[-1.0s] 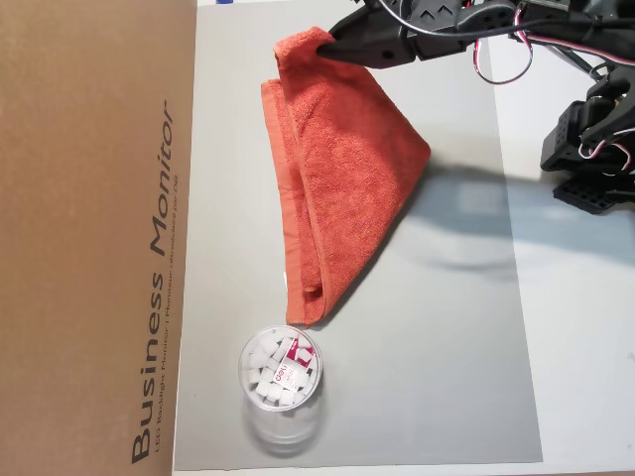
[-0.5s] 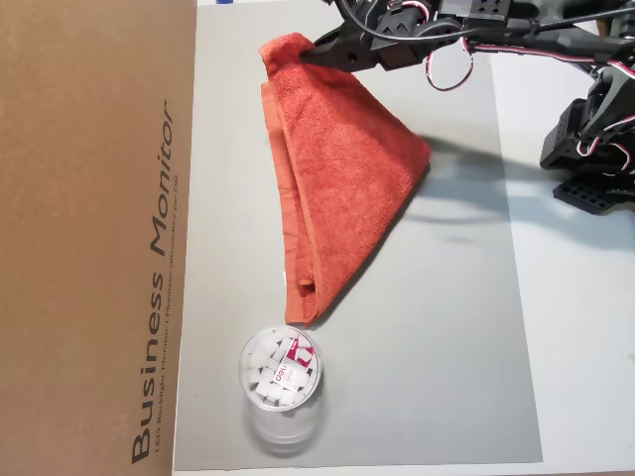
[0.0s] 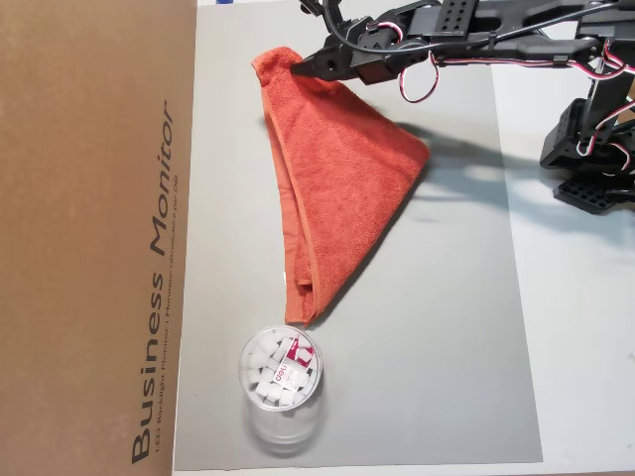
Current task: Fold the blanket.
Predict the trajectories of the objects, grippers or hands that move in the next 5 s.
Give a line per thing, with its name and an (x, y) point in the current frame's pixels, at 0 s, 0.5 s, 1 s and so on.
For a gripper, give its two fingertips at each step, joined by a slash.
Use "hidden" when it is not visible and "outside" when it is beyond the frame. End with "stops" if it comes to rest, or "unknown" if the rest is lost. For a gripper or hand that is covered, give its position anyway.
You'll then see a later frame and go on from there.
gripper: (291, 67)/(292, 67) (294, 71)/(295, 71) (306, 64)/(307, 64) (305, 62)/(310, 64) (304, 55)/(322, 58) (304, 32)/(320, 22) (304, 41)/(305, 38) (328, 69)/(328, 69) (370, 96)/(370, 96) (420, 125)/(420, 125) (443, 143)/(443, 143)

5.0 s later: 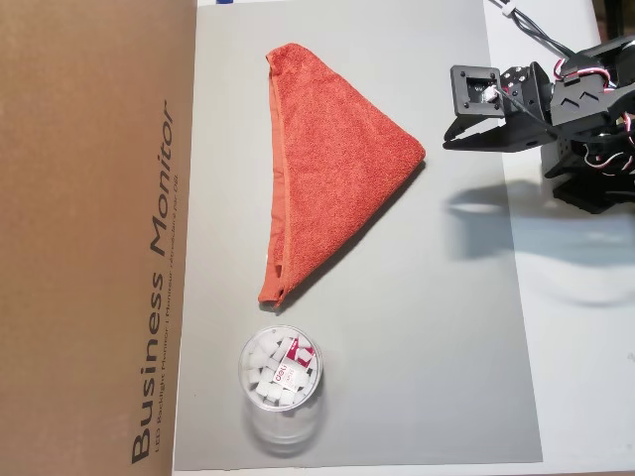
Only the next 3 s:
gripper: (443, 143)/(443, 143) (444, 156)/(444, 156) (443, 165)/(443, 165) (456, 174)/(456, 174) (470, 177)/(470, 177) stops

